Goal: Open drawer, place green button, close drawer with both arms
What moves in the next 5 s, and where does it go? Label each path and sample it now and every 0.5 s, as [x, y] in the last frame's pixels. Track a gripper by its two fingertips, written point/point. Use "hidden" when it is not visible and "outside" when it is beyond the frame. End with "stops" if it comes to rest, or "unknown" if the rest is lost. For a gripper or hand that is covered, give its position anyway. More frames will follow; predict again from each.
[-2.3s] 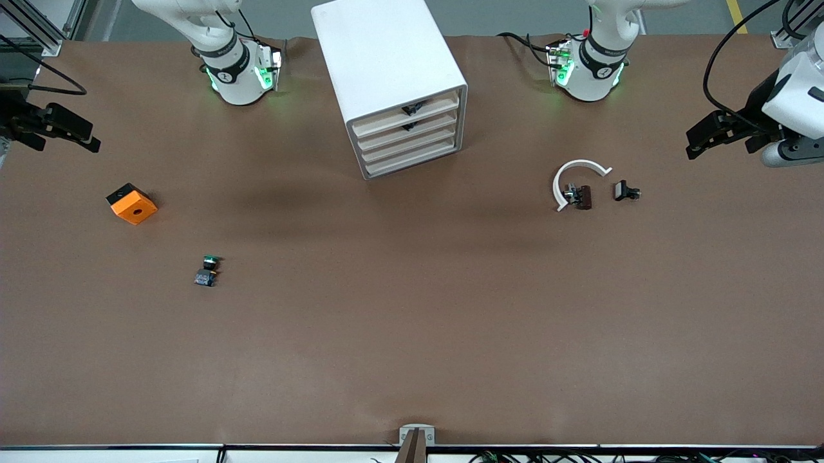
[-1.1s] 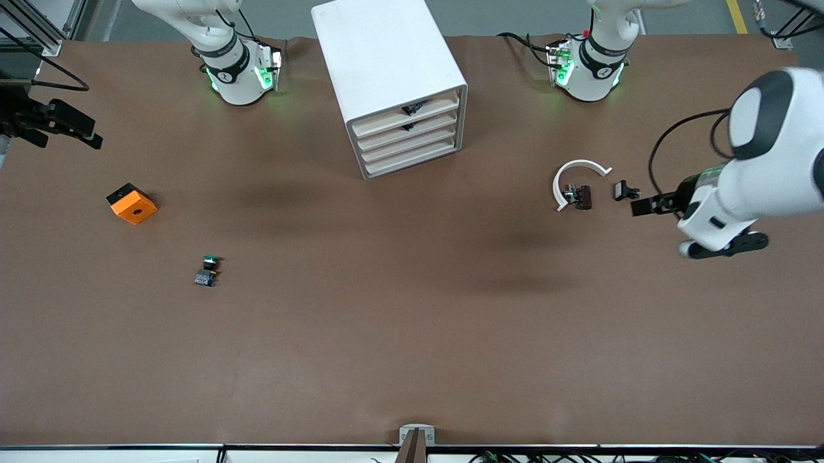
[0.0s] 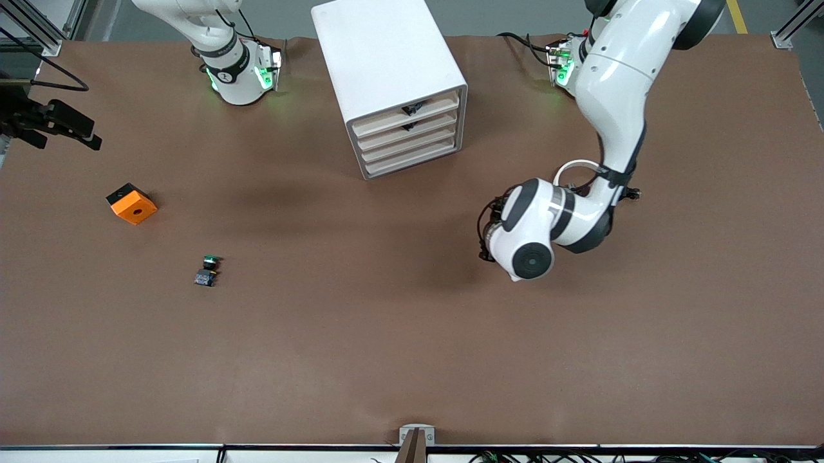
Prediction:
white drawer: [402, 125] [402, 125] [402, 125] [402, 125] [402, 125] [402, 125] [406, 135] [415, 154] [420, 165] stops
robot's left gripper: [483, 241]/[492, 209] [440, 215]/[441, 184] [421, 192]/[417, 163] [421, 171]/[417, 149] [410, 158]/[407, 140] [407, 145]/[406, 141] [413, 160]/[412, 156] [428, 190]/[428, 185] [439, 224]/[438, 202] [469, 267]/[474, 231] [509, 274]/[522, 237]
robot's right gripper: [47, 144]/[98, 145] [47, 145]/[98, 146] [46, 146]/[97, 147] [46, 146]/[97, 147] [46, 146]/[97, 147] [70, 176]/[117, 178] [82, 230]/[124, 234] [127, 262]/[164, 267] [162, 274]/[196, 279] [180, 278]/[212, 283] [197, 278]/[219, 282]

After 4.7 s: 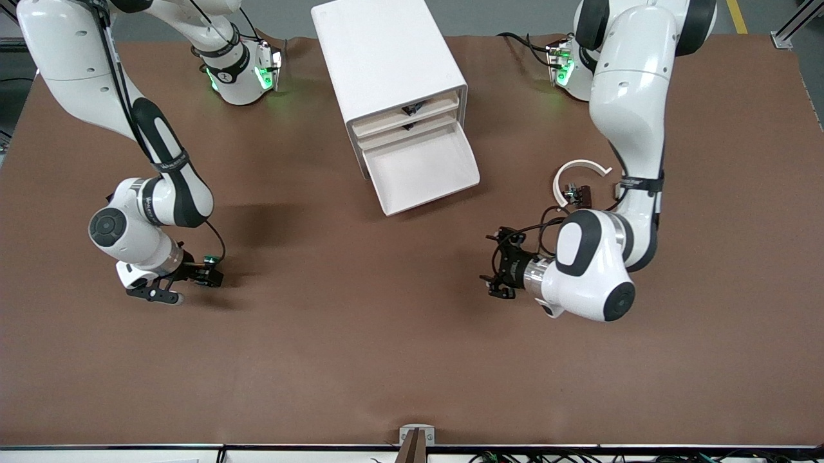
green push button: [207, 271] [207, 271] [214, 263] [277, 237] [340, 211] [382, 186] [413, 172] [422, 177] stops
robot's left gripper: [481, 275]/[487, 238] [515, 273]/[532, 237] [528, 270]/[559, 243] [540, 261]/[574, 238] [548, 256]/[582, 236] [534, 253]/[568, 235] [529, 253]/[561, 236] [526, 251]/[558, 235] [525, 250]/[556, 234] [523, 249]/[555, 234] [505, 247]/[538, 233]
robot's right gripper: [185, 277]/[216, 283] [200, 278]/[215, 280] [204, 269]/[218, 273] [265, 246]/[278, 253] [333, 214]/[346, 223] [389, 176]/[401, 186] [400, 171]/[411, 181] [410, 176]/[421, 186] [411, 176]/[421, 186] [411, 173]/[428, 188] [395, 175]/[425, 196]

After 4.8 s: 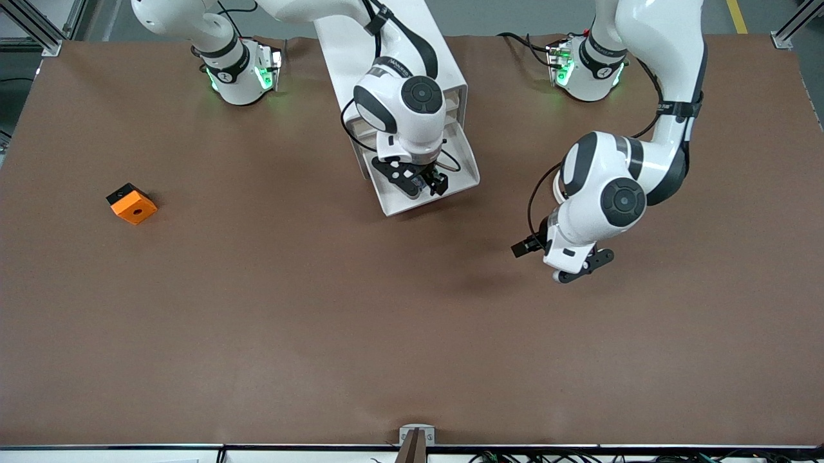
green push button: [422, 177] [422, 177] [422, 177] [415, 164] [409, 153] hidden hidden hidden hidden hidden hidden
white drawer: [420, 165] [420, 165] [420, 165] [413, 150] [405, 133] [402, 125] stops
robot's left gripper: [517, 250]/[549, 235] [481, 235]/[513, 223] [451, 221]/[482, 211] [427, 201]/[458, 191] [404, 175]/[434, 165] [393, 161]/[422, 149] [404, 194]/[433, 179] [474, 249]/[505, 230] [564, 256]/[603, 236] [645, 234]/[694, 222] [689, 196]/[744, 189]
robot's right gripper: [405, 170]/[432, 191] [363, 190]/[397, 208] [247, 206]/[290, 218] [124, 217]/[171, 220] [53, 196]/[100, 199] [50, 193]/[98, 195] [36, 185]/[87, 187] [36, 157]/[87, 158] [35, 149]/[87, 150] [36, 143]/[87, 144] [31, 140]/[83, 141]

